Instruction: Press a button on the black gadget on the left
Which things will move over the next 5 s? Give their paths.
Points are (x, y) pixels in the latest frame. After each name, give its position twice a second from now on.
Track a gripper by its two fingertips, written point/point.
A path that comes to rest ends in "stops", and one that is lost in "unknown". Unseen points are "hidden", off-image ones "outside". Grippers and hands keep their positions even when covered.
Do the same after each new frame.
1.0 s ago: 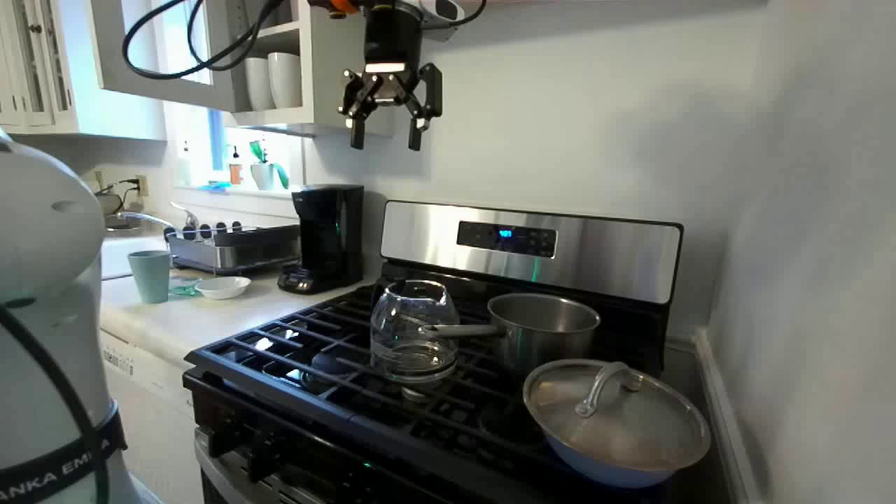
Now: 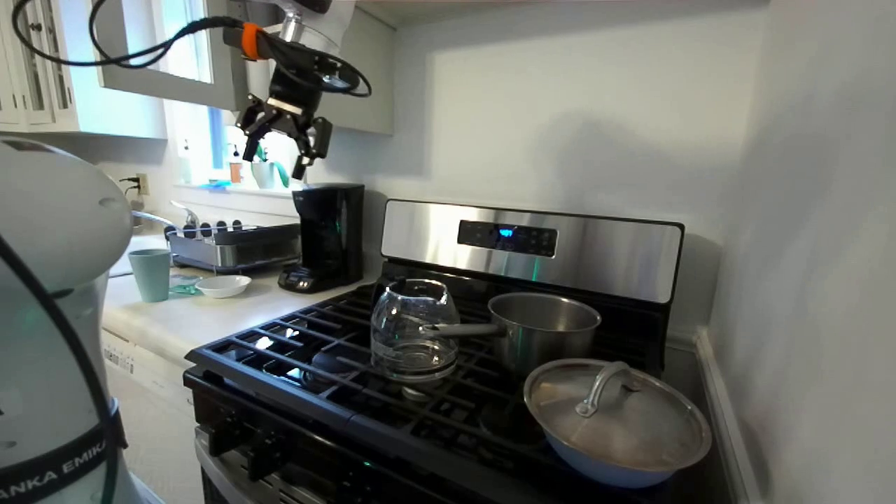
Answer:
gripper: (297, 180)/(252, 165) (211, 192)/(175, 165) (205, 196)/(170, 167) (206, 215)/(175, 189) (220, 254)/(205, 240) (230, 269)/(228, 267) (252, 275)/(252, 274) (255, 279)/(255, 279) (262, 284)/(261, 284) (269, 287)/(269, 287) (278, 284)/(278, 284)

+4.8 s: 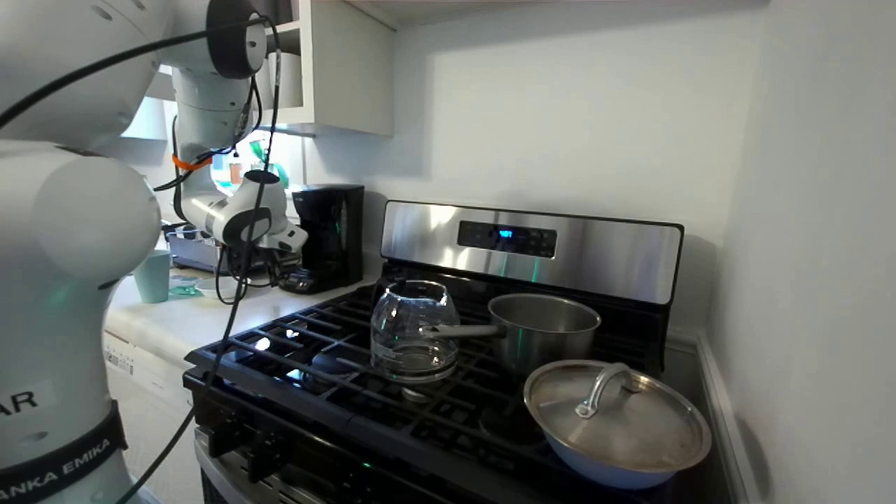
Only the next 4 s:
gripper: (274, 285)/(274, 284) (282, 284)/(282, 284) (286, 285)/(286, 285) (288, 285)/(288, 285) (291, 286)/(291, 286) (296, 286)/(296, 286) (297, 285)/(296, 284) (290, 279)/(290, 278) (290, 257)/(285, 250)

